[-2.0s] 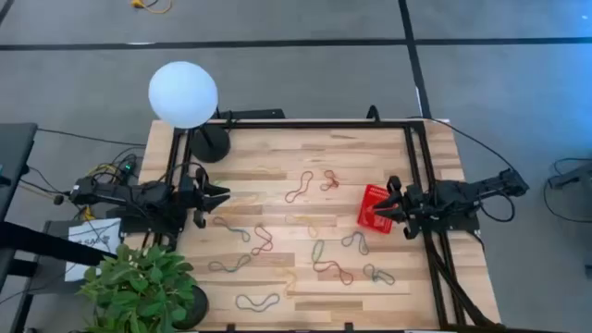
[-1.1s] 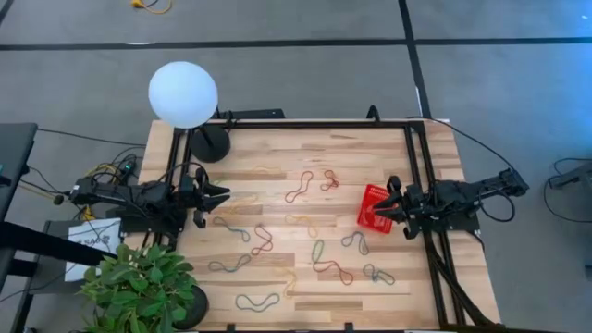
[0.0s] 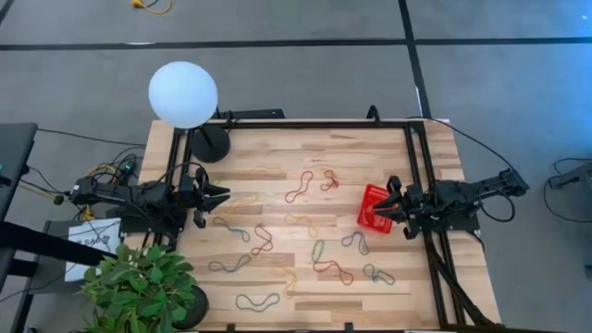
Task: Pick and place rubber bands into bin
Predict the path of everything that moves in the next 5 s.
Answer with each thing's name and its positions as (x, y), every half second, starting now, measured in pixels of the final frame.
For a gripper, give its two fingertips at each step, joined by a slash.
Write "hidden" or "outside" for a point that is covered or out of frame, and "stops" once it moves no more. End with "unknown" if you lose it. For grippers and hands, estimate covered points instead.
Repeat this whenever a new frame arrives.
robot's left gripper: (231, 191)/(231, 196) (231, 191)/(231, 196) (231, 191)/(231, 196) (231, 191)/(231, 196) (228, 184)/(229, 189) (222, 171)/(225, 175) (221, 170)/(224, 174) (222, 173)/(225, 177) (222, 171)/(225, 176) (228, 168)/(229, 170) (233, 168)/(234, 170)
robot's right gripper: (374, 212)/(373, 208) (374, 212)/(373, 208) (374, 212)/(373, 208) (374, 212)/(373, 208) (374, 212)/(373, 208) (376, 207)/(375, 203) (376, 176)/(377, 172) (376, 169)/(378, 166) (375, 172)/(376, 168) (359, 172)/(361, 169) (327, 176)/(329, 173)

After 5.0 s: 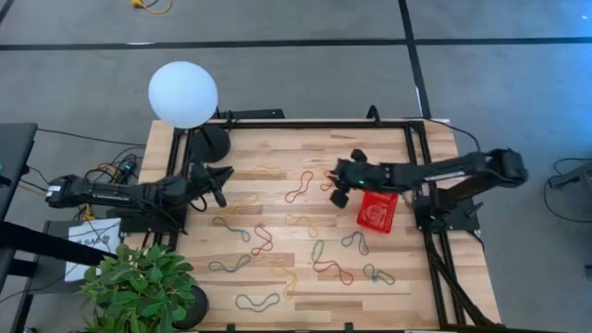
robot's left gripper: (233, 168)/(234, 170) (232, 171)/(234, 174) (230, 176)/(231, 179) (231, 176)/(233, 178) (236, 175)/(238, 177) (239, 180)/(240, 182) (236, 171)/(238, 173) (232, 164)/(234, 166) (236, 170)/(238, 173) stops
robot's right gripper: (327, 176)/(329, 173) (325, 179)/(327, 176) (326, 182)/(328, 179) (328, 184)/(330, 181) (331, 189)/(333, 186) (330, 188)/(332, 185) (331, 185)/(331, 185) (337, 181)/(337, 181) (373, 190)/(373, 190) (375, 207)/(375, 207) (378, 218)/(382, 214)

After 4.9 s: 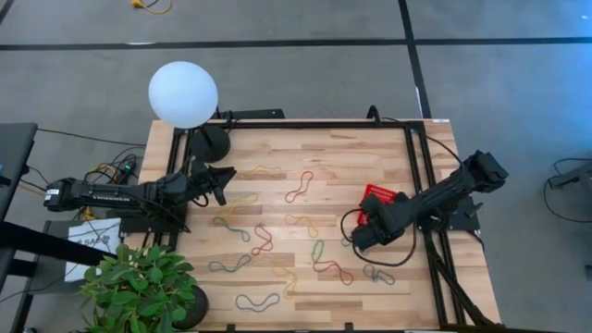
red rubber band: (300, 187) (300, 187) (300, 187) (300, 187) (300, 187) (301, 186) (308, 182) (325, 181) hidden hidden hidden
robot's left gripper: (234, 168)/(236, 170) (234, 167)/(236, 169) (237, 156)/(239, 159) (252, 167)/(254, 169) stops
robot's right gripper: (378, 217)/(382, 214) (373, 218)/(378, 214) (358, 184)/(363, 180) (318, 185)/(321, 180) (305, 179)/(309, 174) (308, 175)/(311, 171) (312, 177)/(312, 177) (331, 171)/(331, 171) (384, 184)/(384, 184) (379, 203)/(379, 203) (372, 211)/(375, 209)

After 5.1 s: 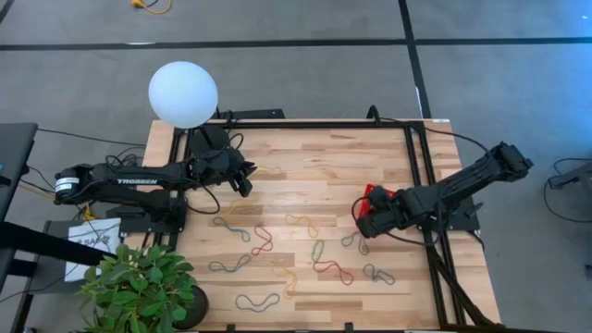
robot's right gripper: (370, 215)/(373, 213) (361, 251)/(363, 247) (371, 280)/(372, 278) (373, 279)/(375, 275) (368, 275)/(371, 271) (375, 279)/(377, 275) (371, 285)/(374, 281) (371, 282)/(372, 281) (343, 255)/(343, 255) (370, 204)/(370, 204) (389, 207)/(389, 207)

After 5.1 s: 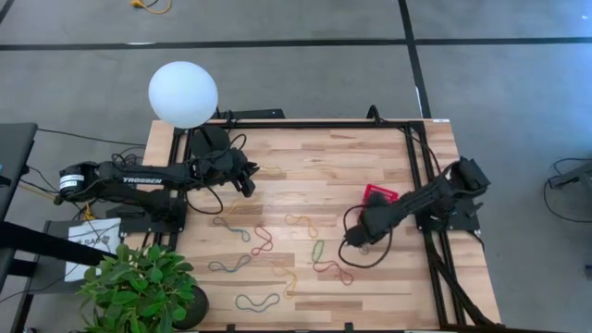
robot's right gripper: (397, 211)/(397, 211) (395, 209)/(395, 209) (376, 207)/(377, 206) (373, 209)/(377, 205) (353, 229)/(357, 225) (360, 255)/(365, 253) (362, 253)/(367, 250) (359, 251)/(364, 249) (362, 255)/(367, 252) (360, 252)/(360, 252) (353, 214)/(353, 214)

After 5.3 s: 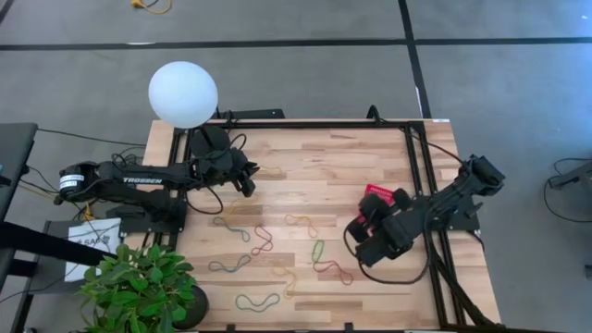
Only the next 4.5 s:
robot's right gripper: (370, 204)/(370, 204) (376, 215)/(376, 215) (369, 221)/(371, 220) (361, 216)/(365, 213) (337, 242)/(339, 237) (334, 266)/(337, 261) (338, 268)/(340, 264) (336, 262)/(337, 262) (345, 210)/(345, 210) (381, 215)/(381, 215)

